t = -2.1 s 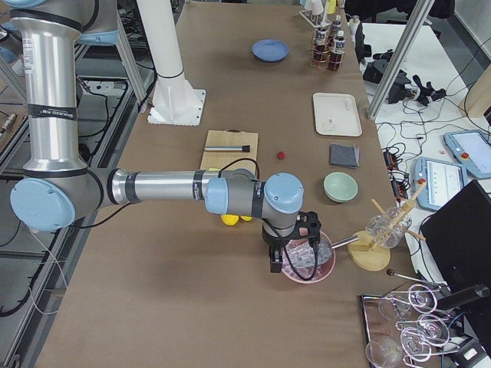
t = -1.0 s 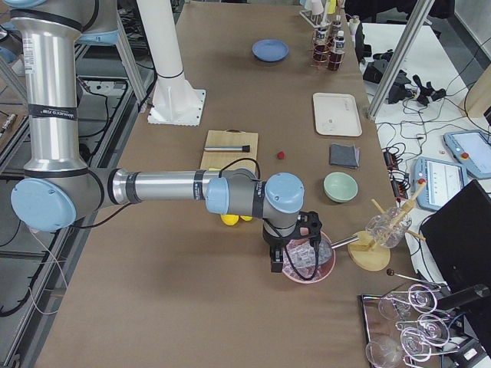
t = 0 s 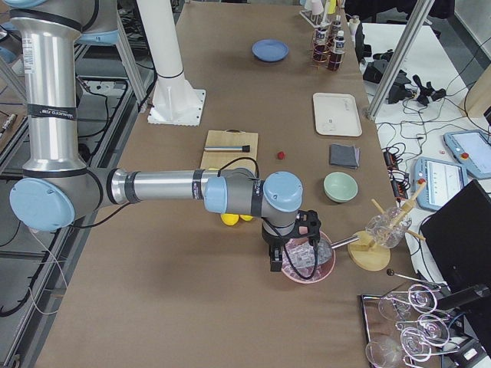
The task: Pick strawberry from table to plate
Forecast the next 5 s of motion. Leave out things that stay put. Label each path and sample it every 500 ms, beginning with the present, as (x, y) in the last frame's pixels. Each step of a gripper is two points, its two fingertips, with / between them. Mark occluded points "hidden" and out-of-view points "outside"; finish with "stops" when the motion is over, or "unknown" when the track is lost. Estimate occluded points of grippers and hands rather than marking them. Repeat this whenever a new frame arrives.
round blue plate: (270, 50) (270, 50) (270, 50) (270, 50) (270, 50) (270, 50) (270, 51) (269, 53) (272, 58) (278, 68) (272, 83)
robot's left gripper: outside outside outside outside (284, 11)/(281, 17) (277, 36)/(275, 40) (275, 45)/(272, 49) (273, 49)/(272, 49) (275, 48)/(275, 48) (281, 59)/(281, 59) (271, 75)/(271, 76)
robot's right gripper: (273, 237)/(274, 265) (274, 237)/(275, 265) (275, 236)/(277, 264) (280, 230)/(282, 258) (285, 202)/(286, 227) (287, 176)/(285, 198) (287, 167)/(284, 188) (288, 165)/(285, 187) (287, 164)/(285, 185) (289, 153)/(288, 172) (290, 139)/(289, 155)

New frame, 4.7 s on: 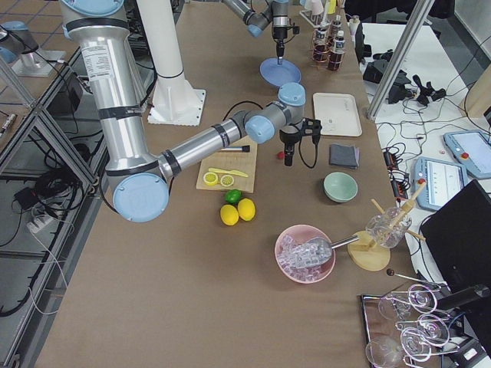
small red strawberry: (281, 155) (281, 155) (281, 155) hidden (281, 155) (281, 146) (280, 135) (280, 124) (274, 117) (264, 112) (258, 111)
round blue plate: (280, 72) (268, 88) (260, 101) (260, 106) (261, 109) stops
robot's left gripper: (279, 65)/(279, 65) (266, 82)/(266, 82) (259, 94)/(260, 94) (260, 97)/(260, 97) (261, 95)/(262, 97) (262, 89)/(264, 92) (273, 79)/(274, 83) (285, 63)/(285, 67) (286, 52)/(284, 57) (285, 47)/(283, 53) (285, 45)/(283, 51)
robot's right gripper: (290, 147)/(289, 165) (290, 138)/(288, 154) (288, 144)/(287, 159) (282, 145)/(280, 160) (280, 148)/(278, 162) (279, 152)/(278, 162) (285, 147)/(284, 153) (284, 125)/(283, 131) (268, 111)/(266, 116) (257, 107)/(255, 112) (258, 109)/(257, 113)

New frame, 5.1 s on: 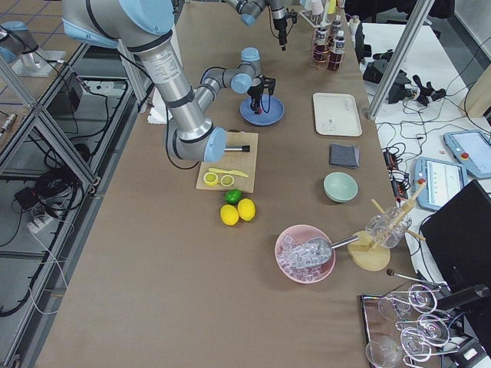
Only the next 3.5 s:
robot's left gripper: (285, 45)/(283, 51) (284, 44)/(283, 51) (283, 40)/(281, 45) (279, 28)/(275, 33) (279, 9)/(274, 16) outside/(272, 1) stops
robot's right gripper: (258, 109)/(257, 114) (259, 106)/(257, 114) (265, 96)/(261, 109) (273, 126)/(272, 140) (268, 187)/(272, 207) (259, 238)/(262, 265) (258, 244)/(260, 272) (261, 243)/(261, 271)

